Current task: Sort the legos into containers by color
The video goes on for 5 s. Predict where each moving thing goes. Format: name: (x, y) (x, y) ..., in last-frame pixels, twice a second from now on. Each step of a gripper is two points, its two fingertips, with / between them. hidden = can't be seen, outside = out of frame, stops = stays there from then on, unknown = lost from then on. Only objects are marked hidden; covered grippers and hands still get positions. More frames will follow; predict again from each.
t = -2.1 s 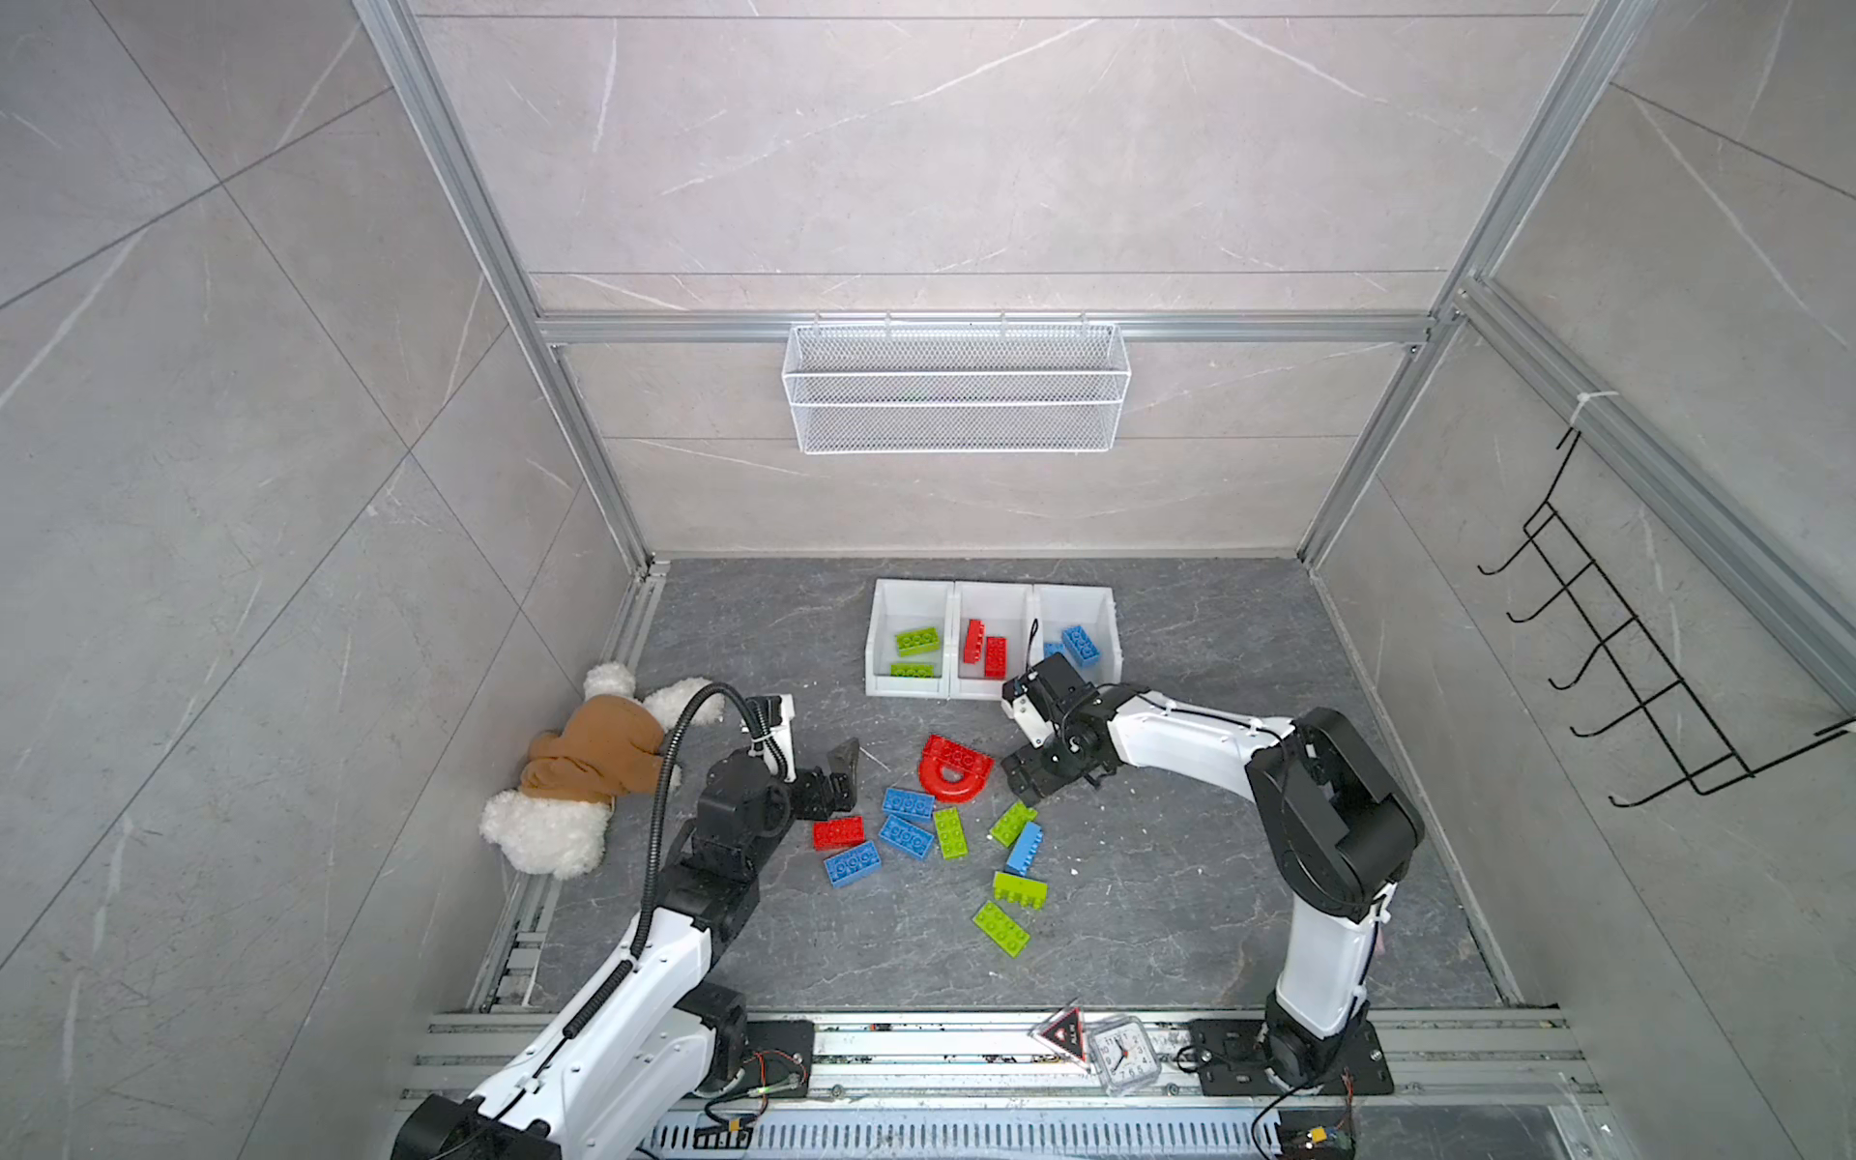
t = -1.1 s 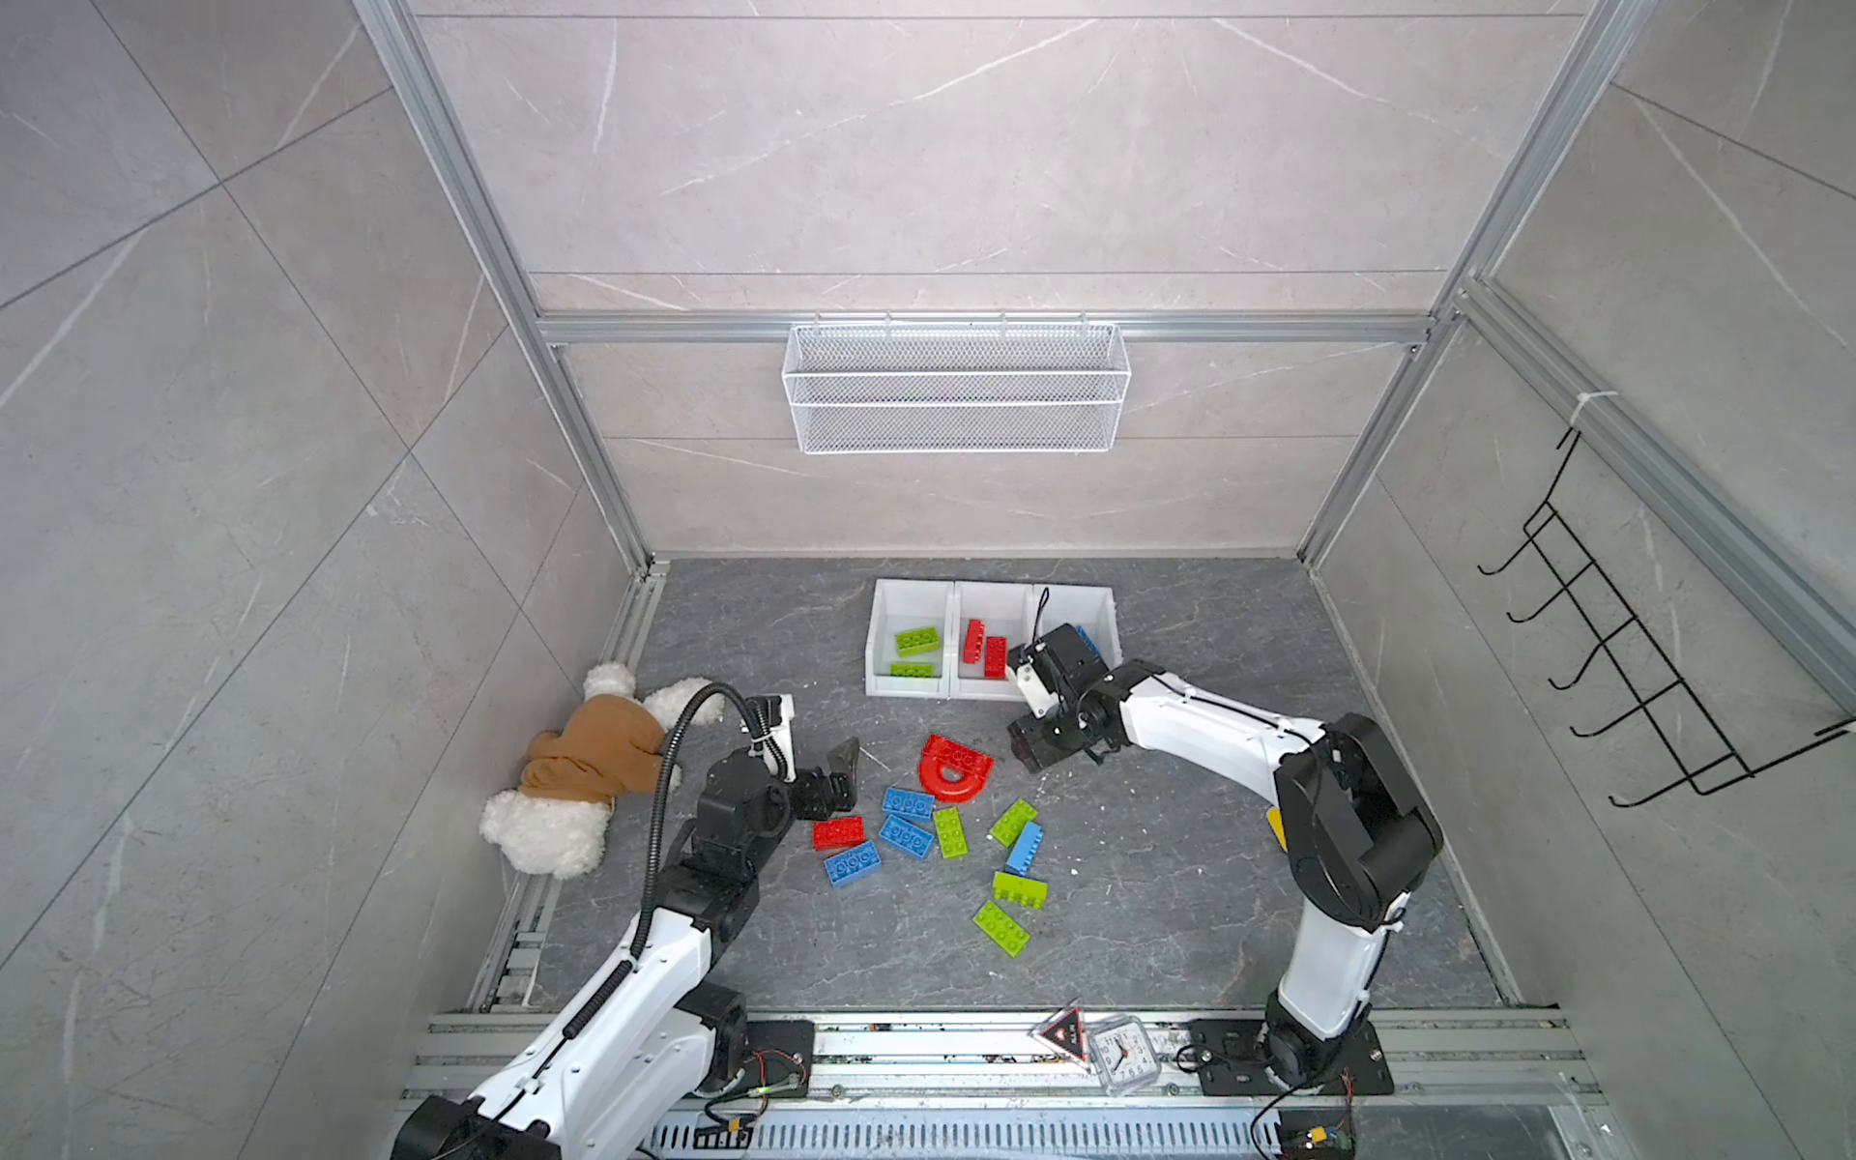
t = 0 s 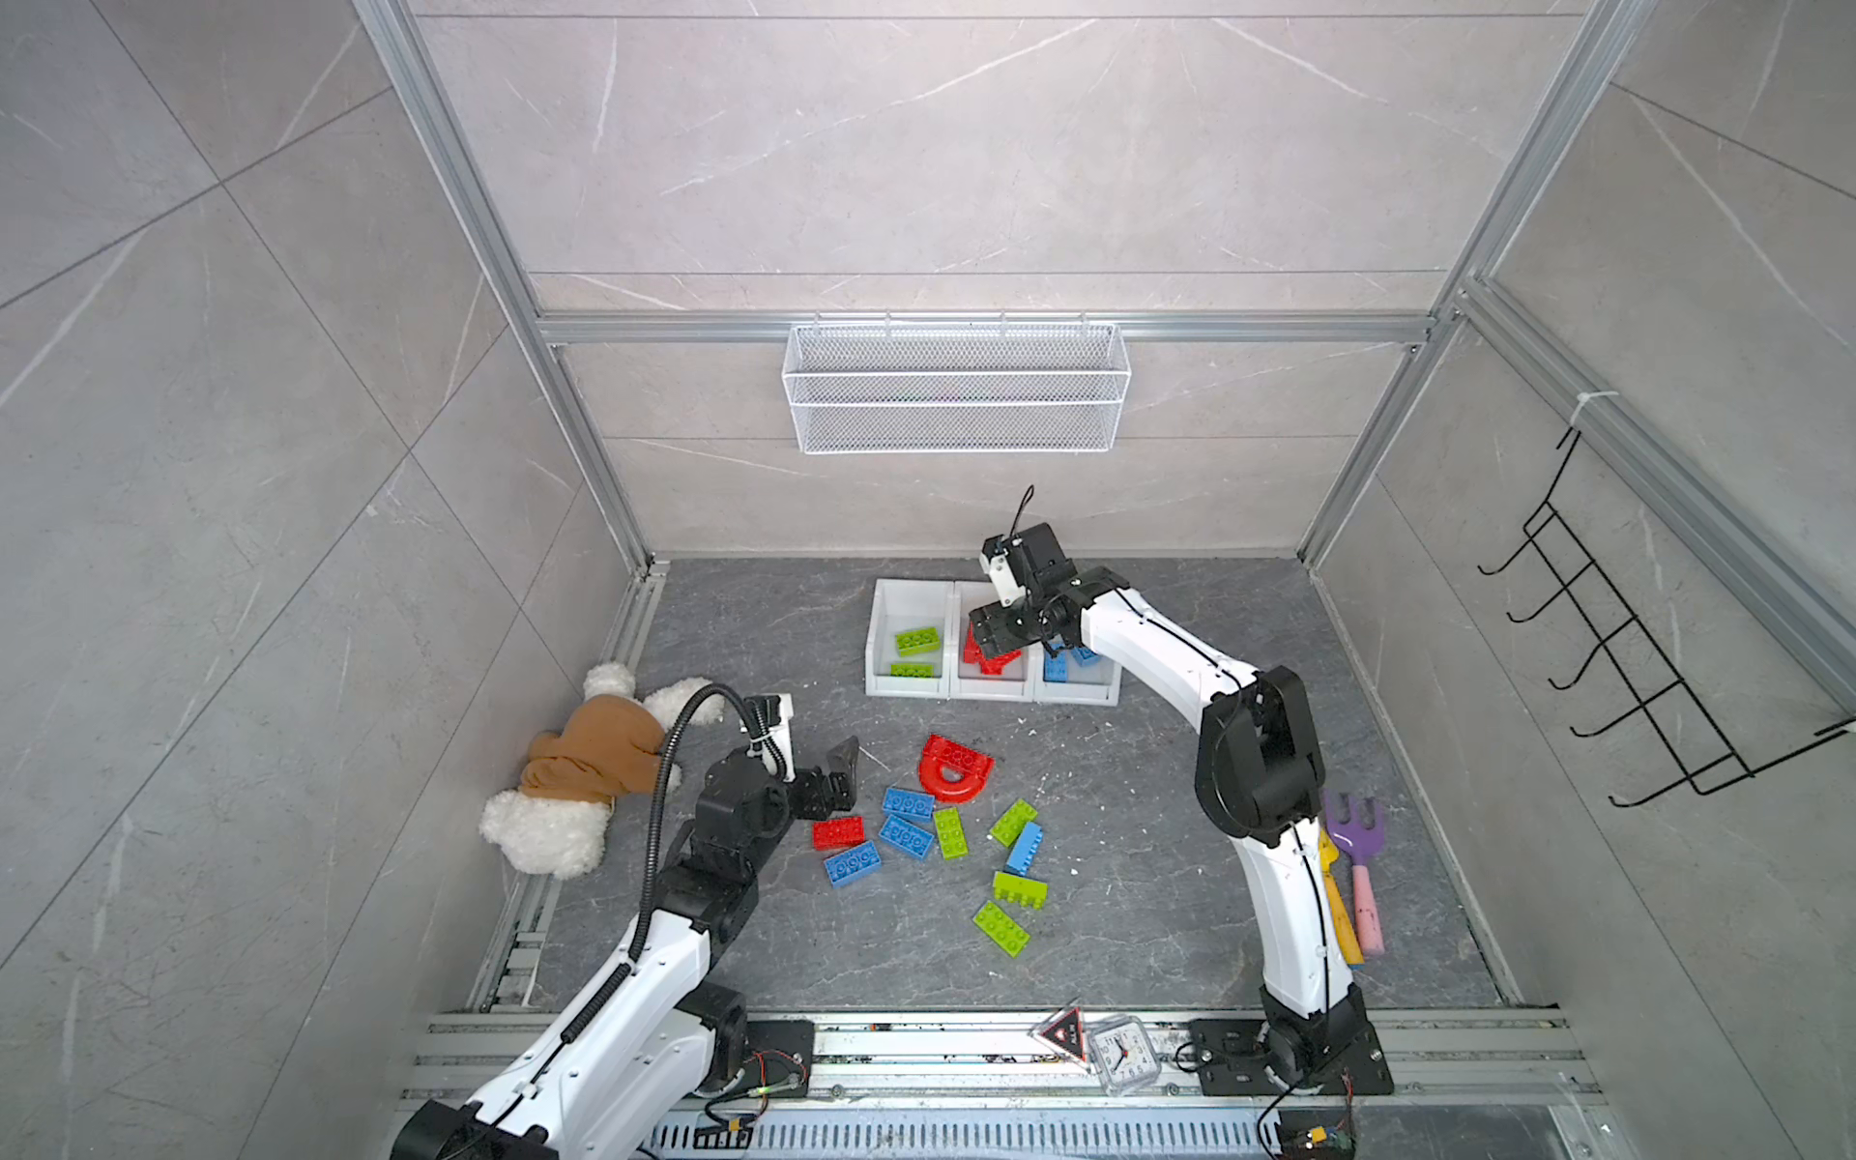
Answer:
red arch lego piece: (954, 768) (954, 768) (954, 768) (954, 767) (955, 761) (958, 737) (979, 667) (985, 617) (995, 650) stops
robot's right gripper: (975, 636)/(1022, 619) (974, 687)/(1015, 664) (951, 763)/(984, 731) (946, 764)/(974, 735) (947, 768)/(969, 746) (950, 765)/(966, 750) (983, 654)/(1002, 646) (980, 611)/(1000, 605) (980, 618)/(1018, 609) (1015, 678)/(1061, 665) (1006, 882)/(1041, 844)

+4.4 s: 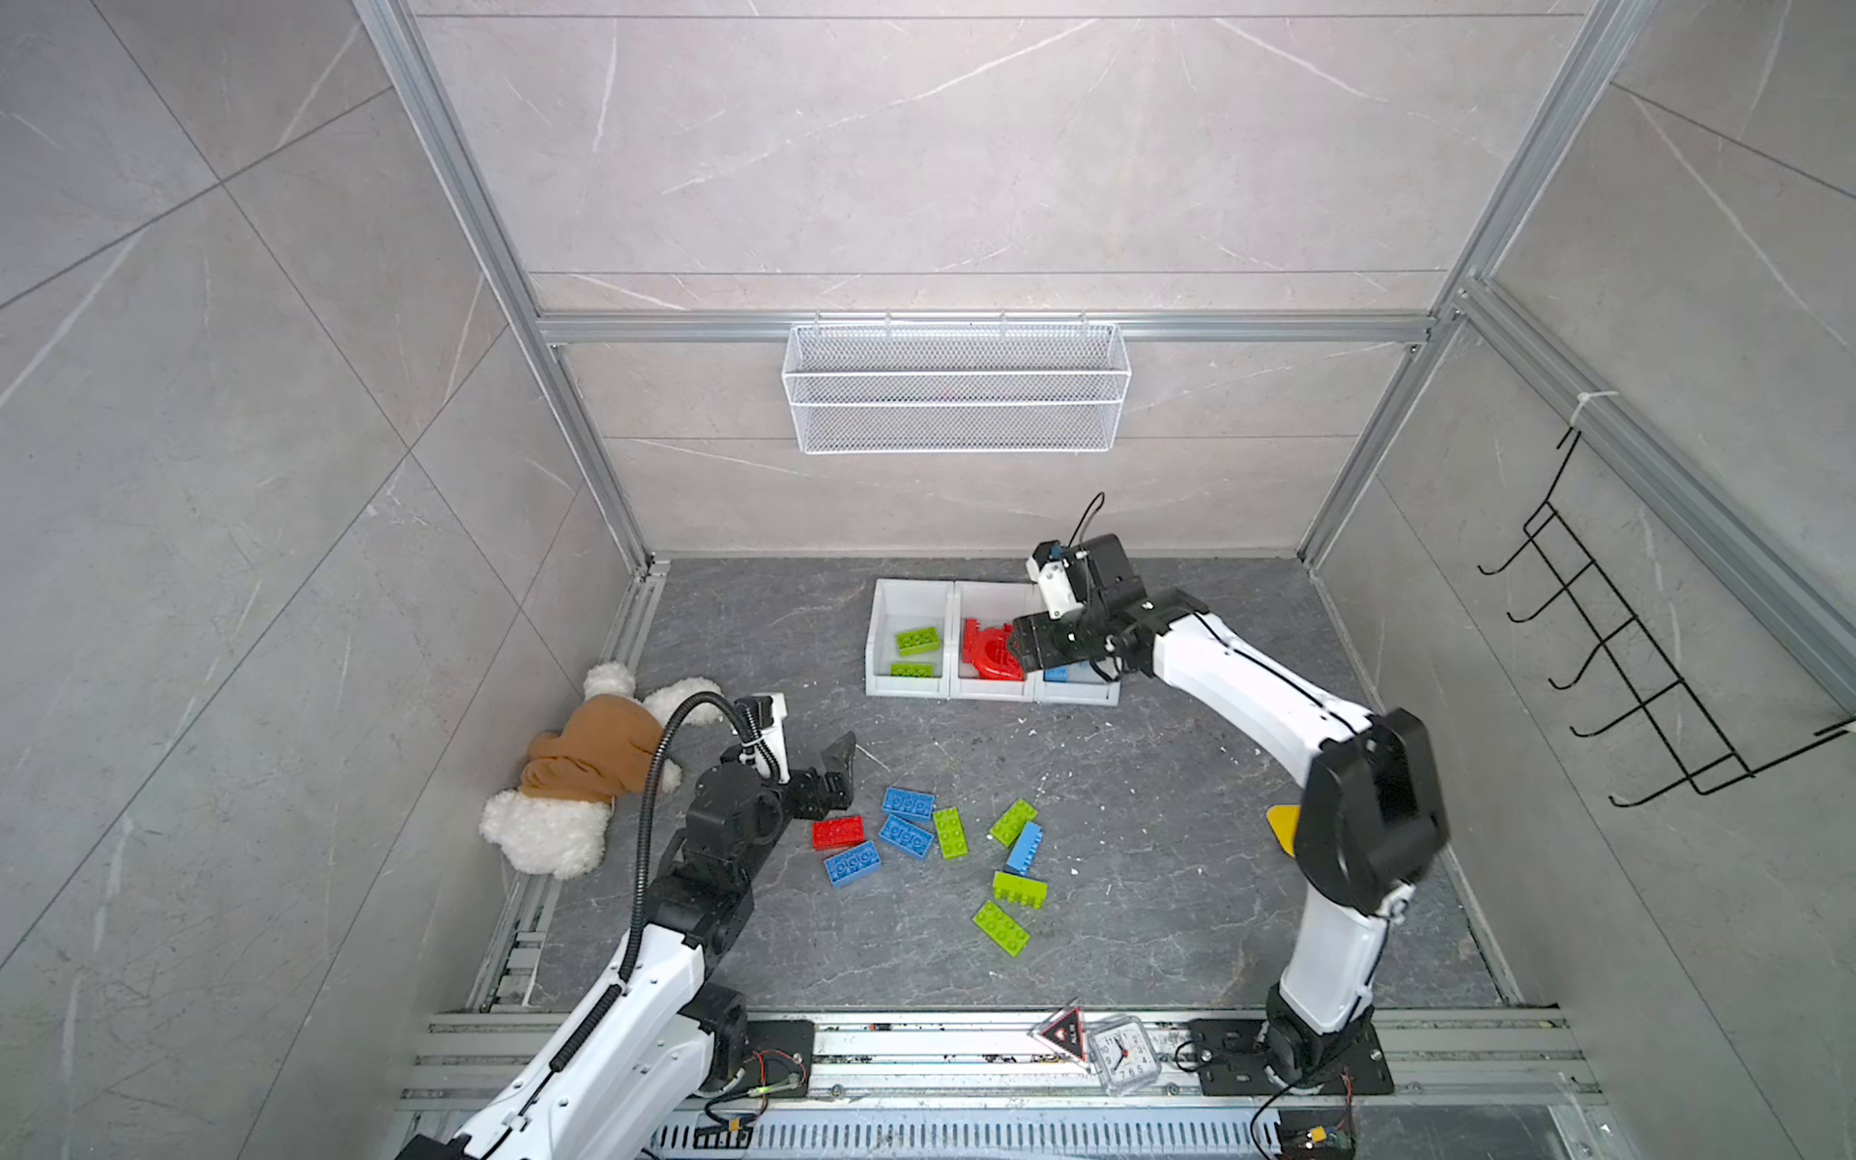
green lego brick: (1021, 890) hidden hidden hidden hidden hidden (1018, 893) hidden (1015, 867) (963, 757) (915, 649)
robot's right gripper: (1008, 648)/(1053, 637) (1007, 859)/(1043, 824) (1006, 908)/(1039, 868) (1009, 912)/(1036, 878) (1013, 906)/(1034, 880) (1015, 889)/(1031, 871) (1014, 895)/(1041, 864) (1014, 907)/(1034, 883) (1014, 894)/(1028, 878) (955, 774)/(970, 761) (894, 660)/(908, 652)

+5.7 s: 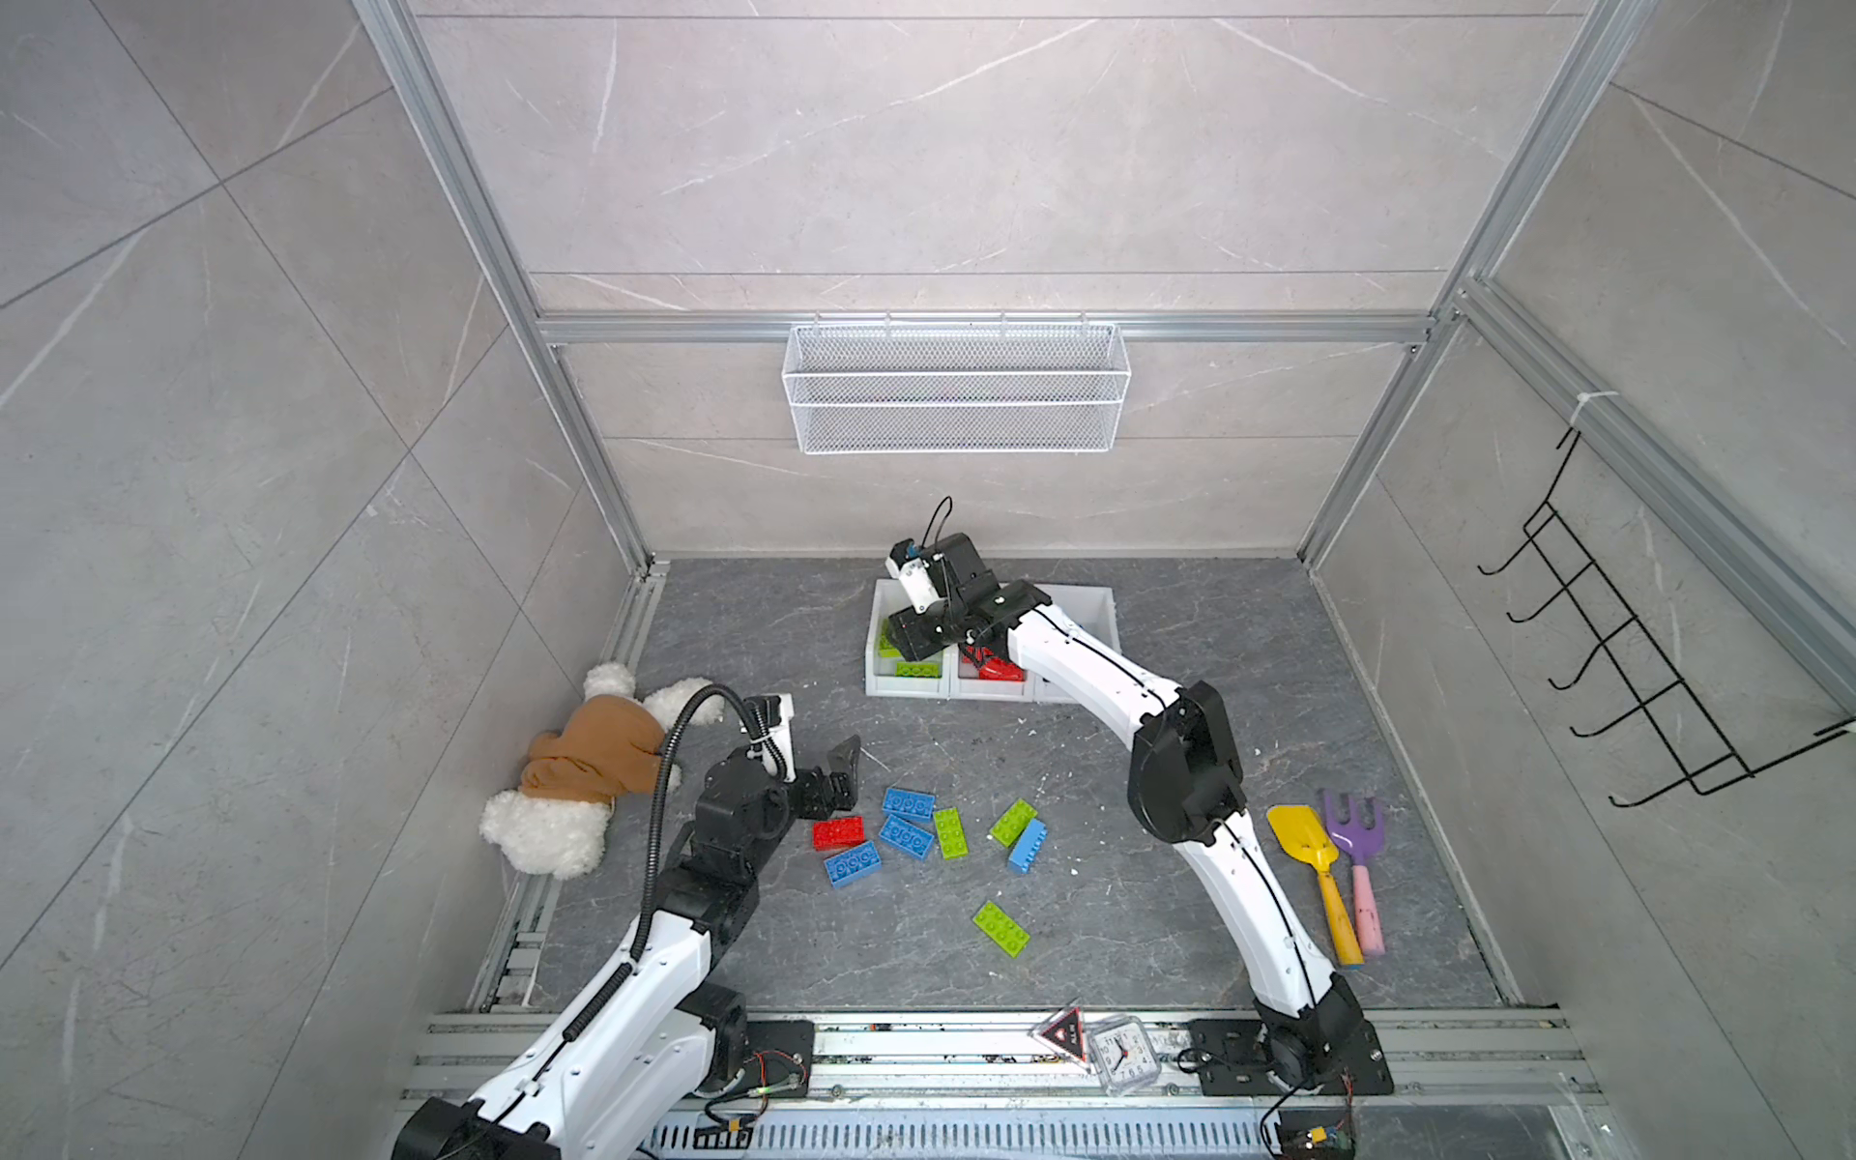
green lego brick: (1001, 928) (1001, 928) (1001, 928) (1001, 928) (997, 922) (973, 875) (943, 790) (911, 671) (905, 652) stops
robot's right gripper: (887, 636)/(917, 621) (958, 753)/(995, 725) (983, 902)/(1017, 859) (992, 929)/(1027, 889) (989, 944)/(1021, 906) (991, 927)/(1010, 906) (927, 791)/(947, 775) (897, 659)/(917, 649) (888, 639)/(923, 625) (942, 693)/(982, 677) (1022, 811)/(1066, 802)

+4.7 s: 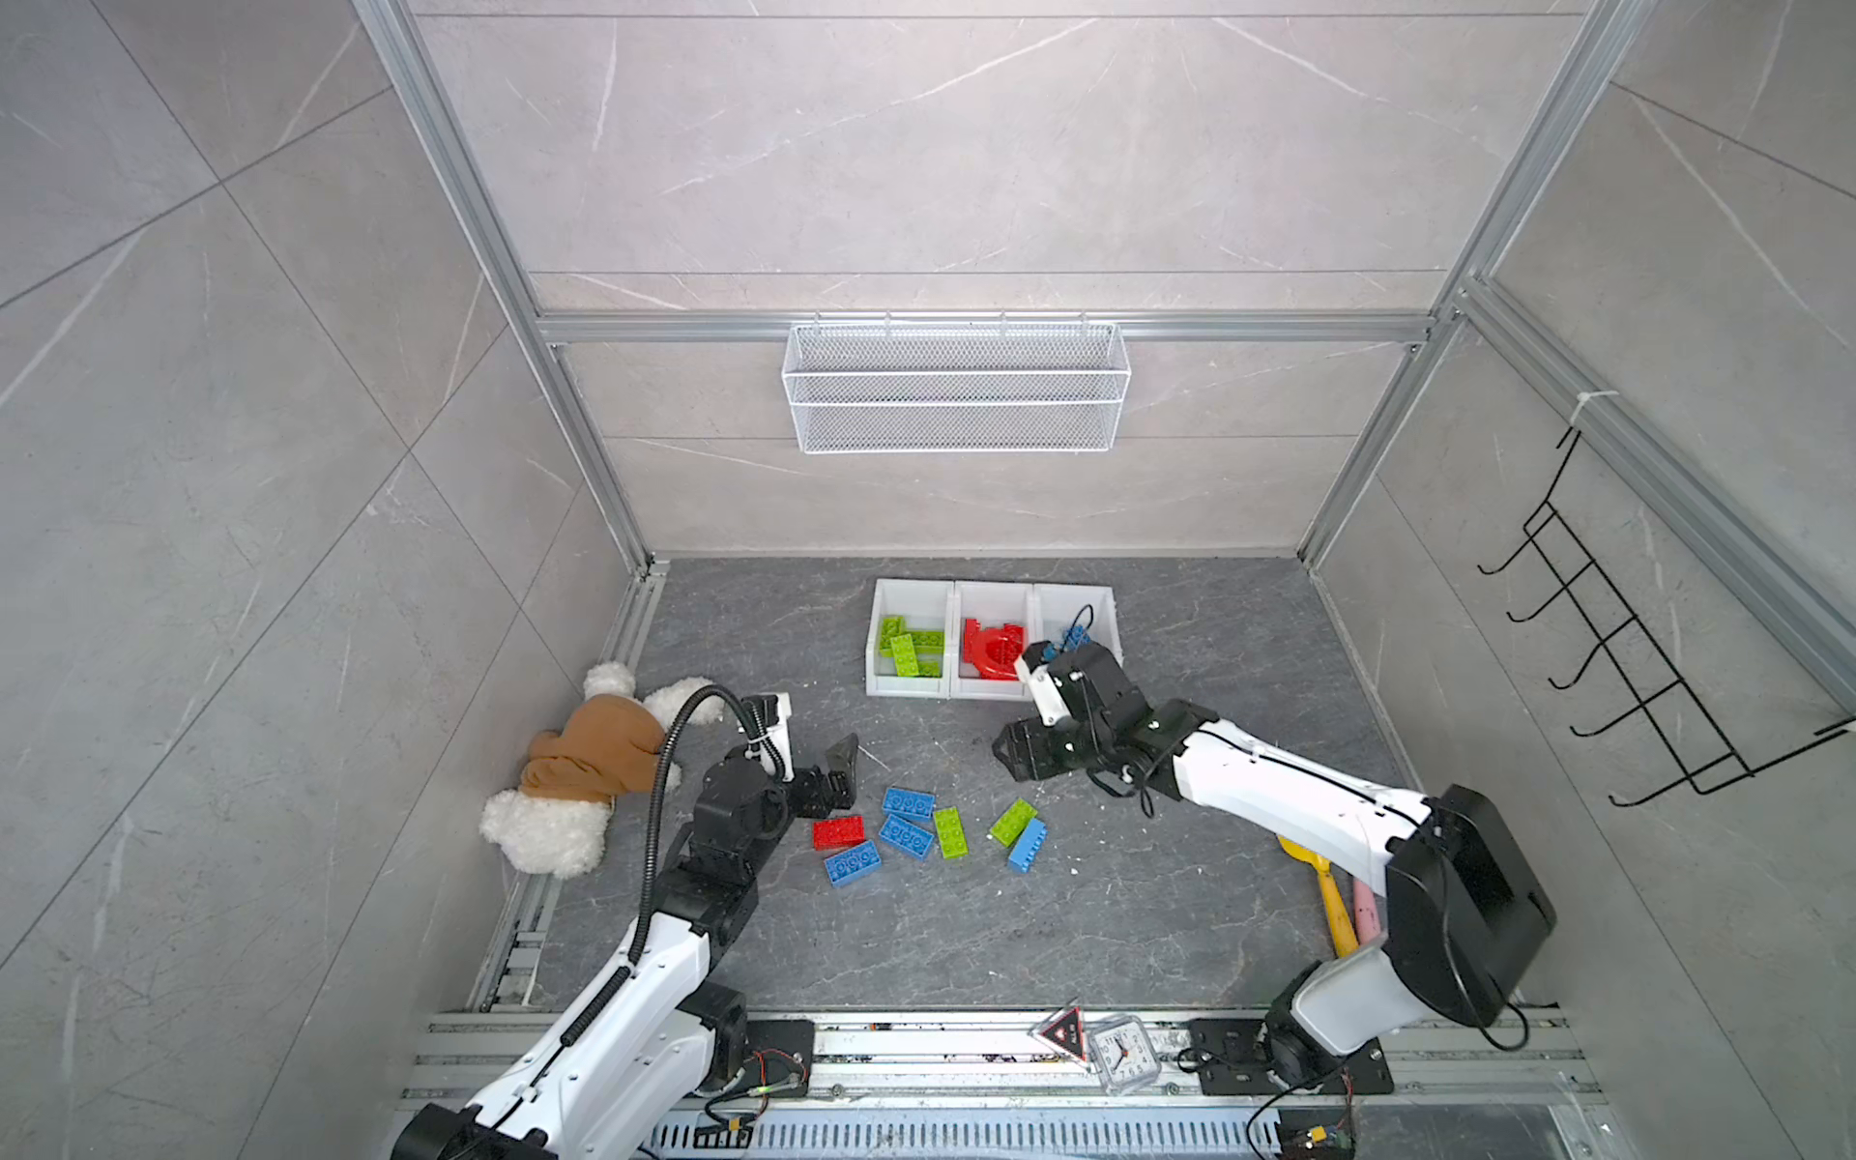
blue lego brick: (1027, 844) (1027, 844) (1029, 846) (1052, 849) hidden hidden hidden hidden (1079, 635) (1077, 654) (1076, 663)
robot's right gripper: (994, 750)/(1037, 738) (1012, 830)/(1057, 820) (1010, 845)/(1056, 834) (1044, 847)/(1092, 833) (1035, 849)/(1081, 835) (1044, 847)/(1079, 835) (1051, 834)/(1069, 826) (1044, 712)/(1062, 707) (1054, 630)/(1070, 628) (1051, 627)/(1085, 624) (1031, 715)/(1077, 705)

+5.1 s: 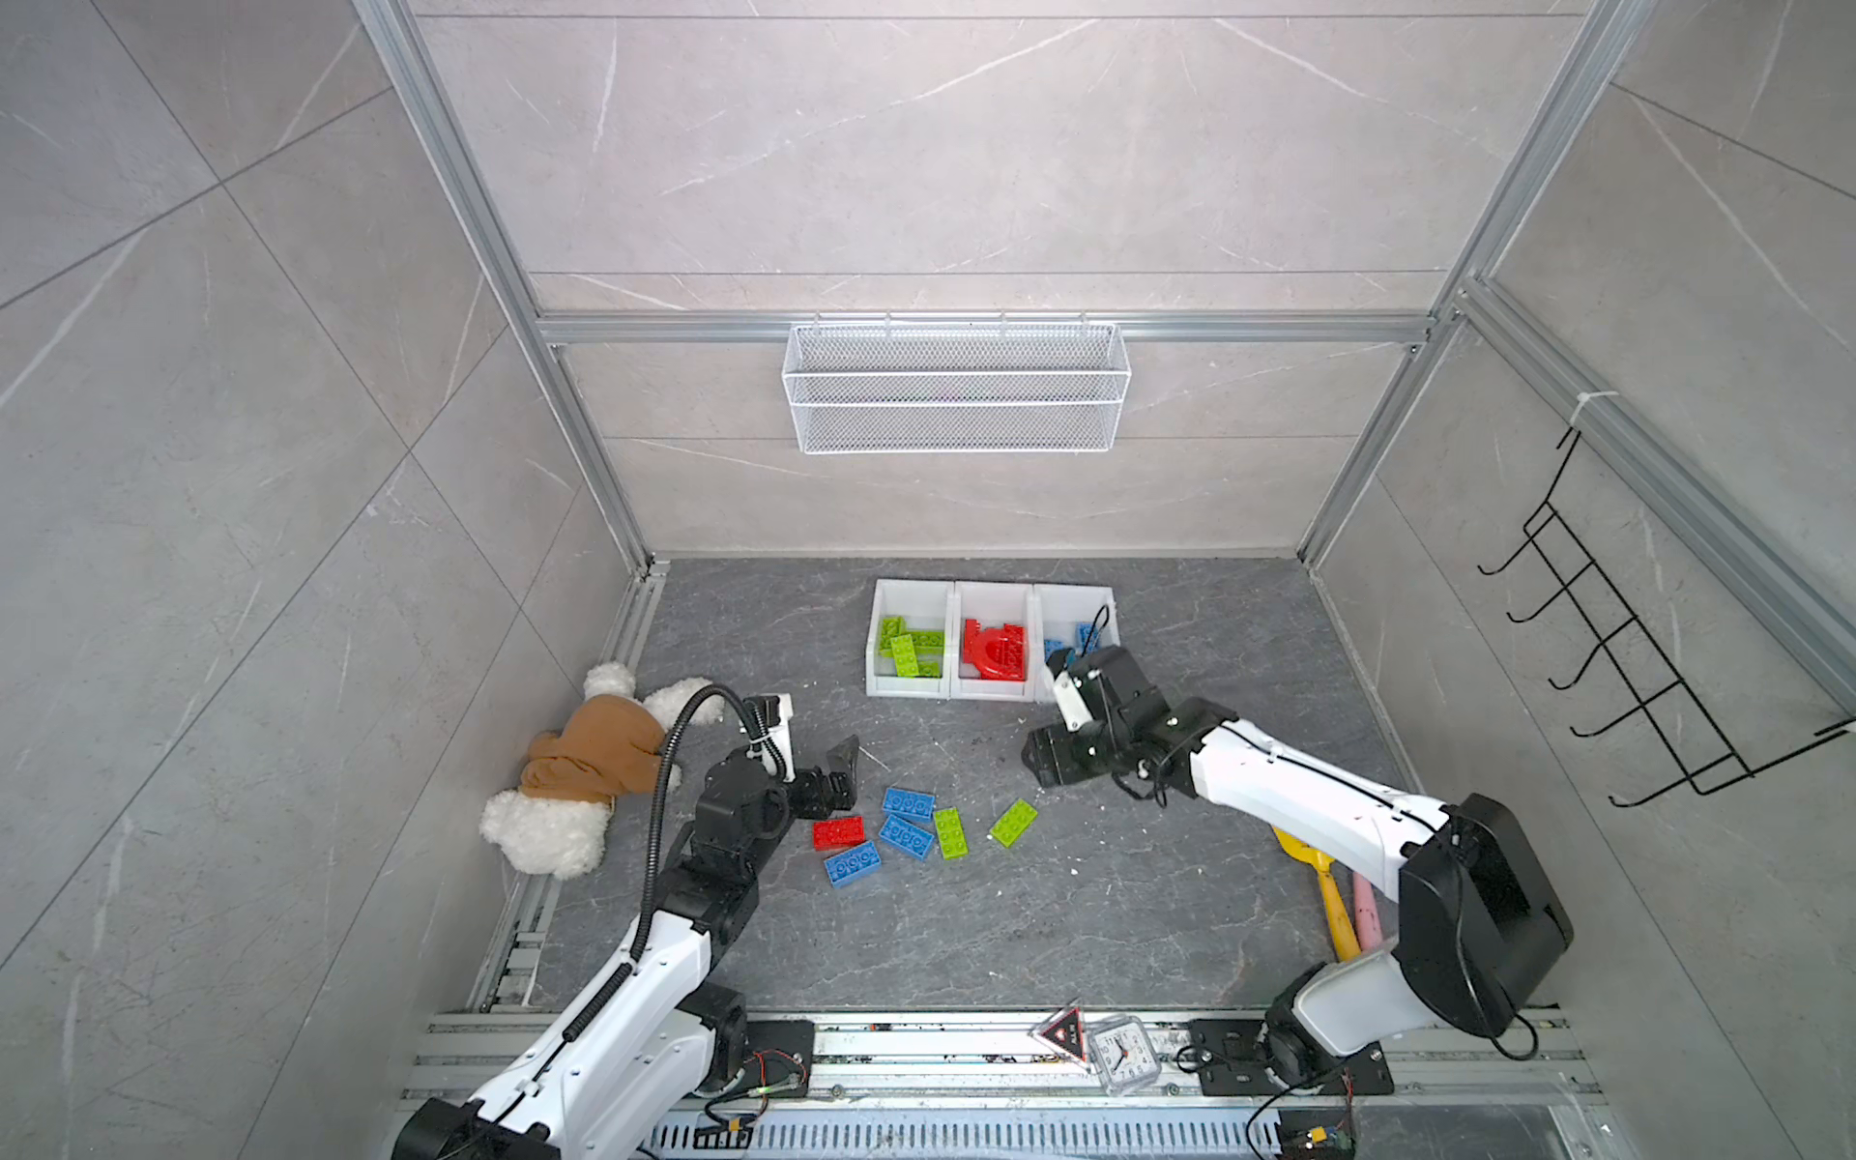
green lego brick: (1012, 824) hidden hidden hidden hidden hidden hidden hidden (926, 648) stops
robot's right gripper: (1025, 757)/(1072, 745) (1008, 829)/(1055, 817) (991, 834)/(1038, 823) (968, 820)/(1005, 808) (983, 818)/(1012, 806) (994, 815)/(1016, 806) (953, 746)/(974, 738) (908, 646)/(928, 640) (887, 633)/(922, 620) (932, 685)/(972, 670) (962, 817)/(1001, 798)

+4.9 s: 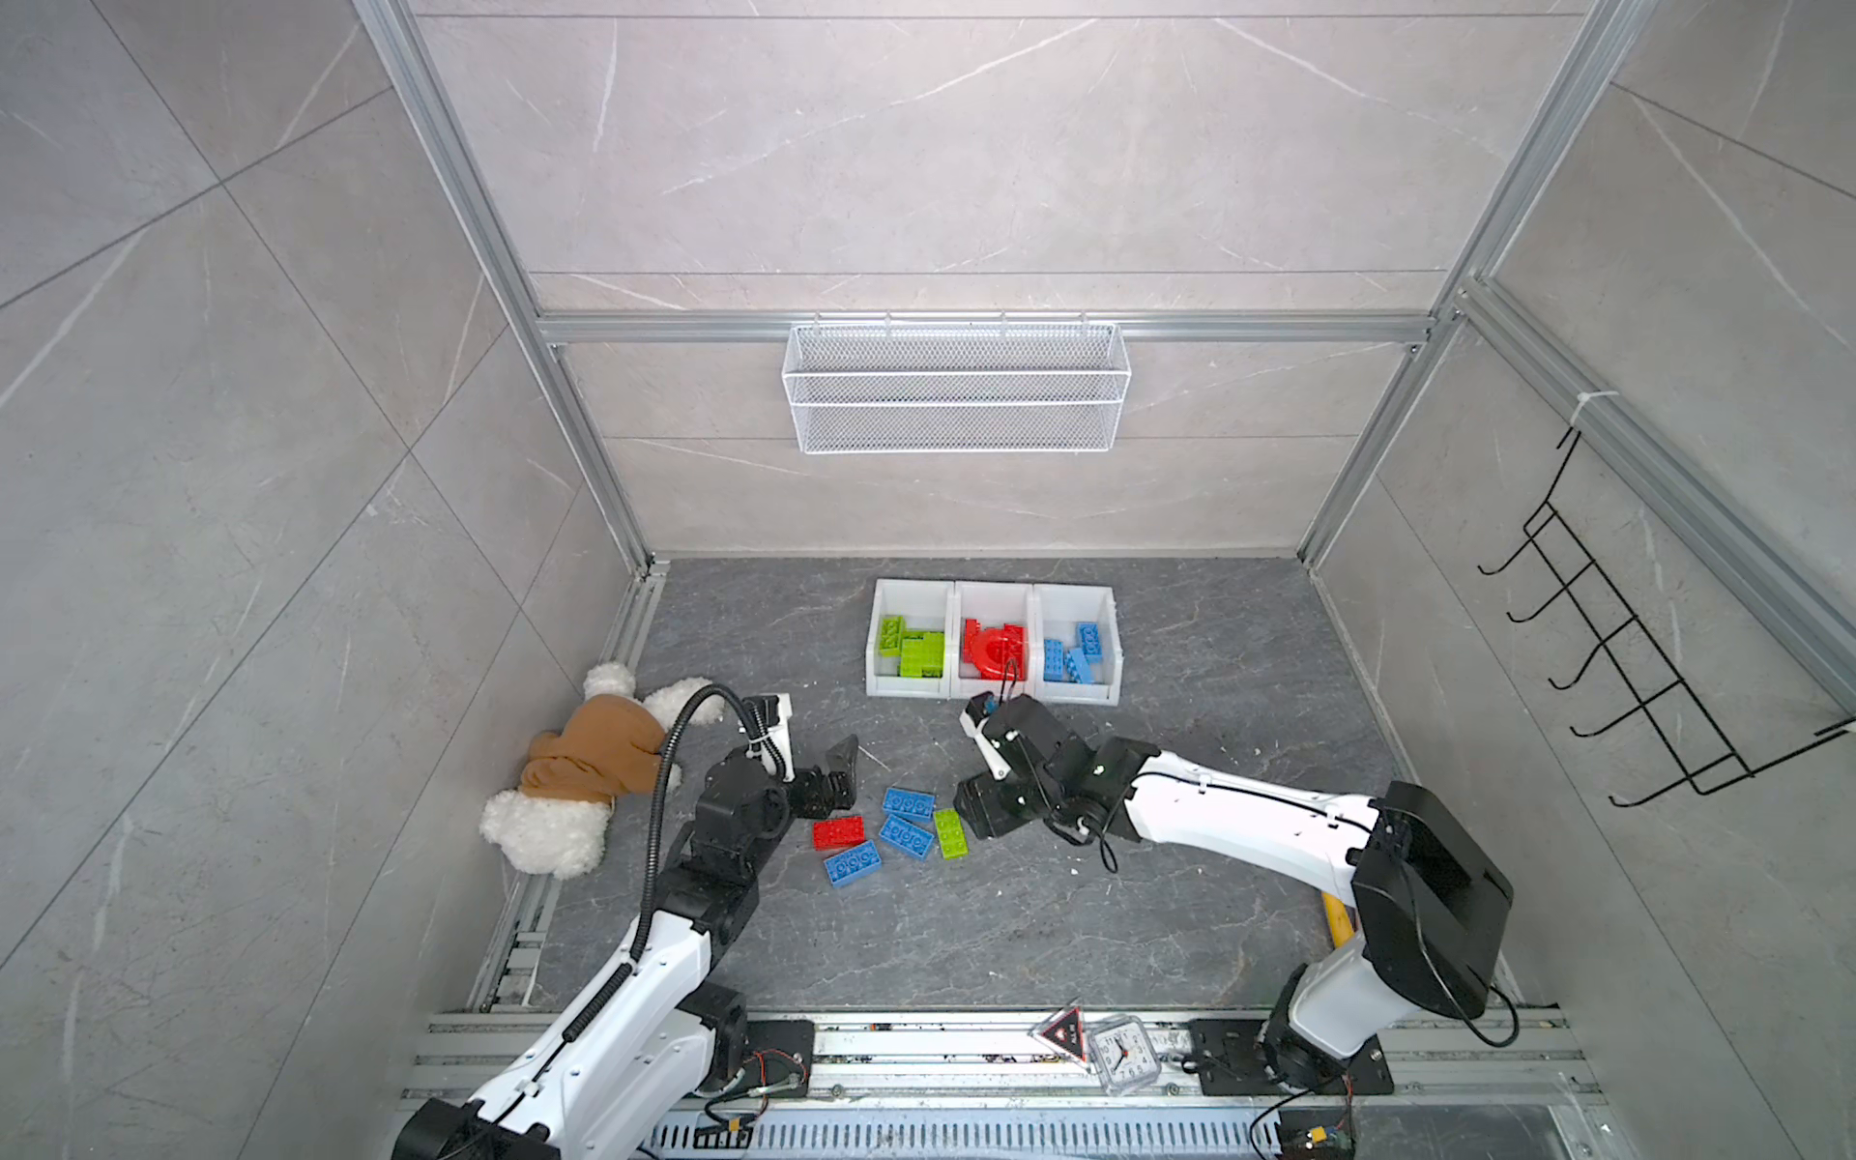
green lego brick: (948, 832) (948, 832) hidden hidden hidden (960, 803) (940, 700) (911, 646) (900, 651) stops
robot's left gripper: (783, 739)/(854, 741) (784, 739)/(854, 741) (783, 737)/(853, 739) (783, 737)/(853, 739) (783, 737)/(853, 739) (783, 737)/(853, 739) (783, 737)/(853, 739) (782, 736)/(853, 738) (778, 739)/(849, 740) (771, 762)/(841, 747) (783, 833)/(852, 815)
robot's right gripper: (957, 805)/(998, 786) (945, 838)/(982, 819) (934, 850)/(970, 830) (935, 847)/(965, 830) (951, 838)/(973, 827) (957, 812)/(978, 803) (931, 684)/(952, 678) (897, 624)/(919, 619) (899, 653)/(935, 642) (1013, 646)/(1054, 626) (1073, 719)/(1127, 697)

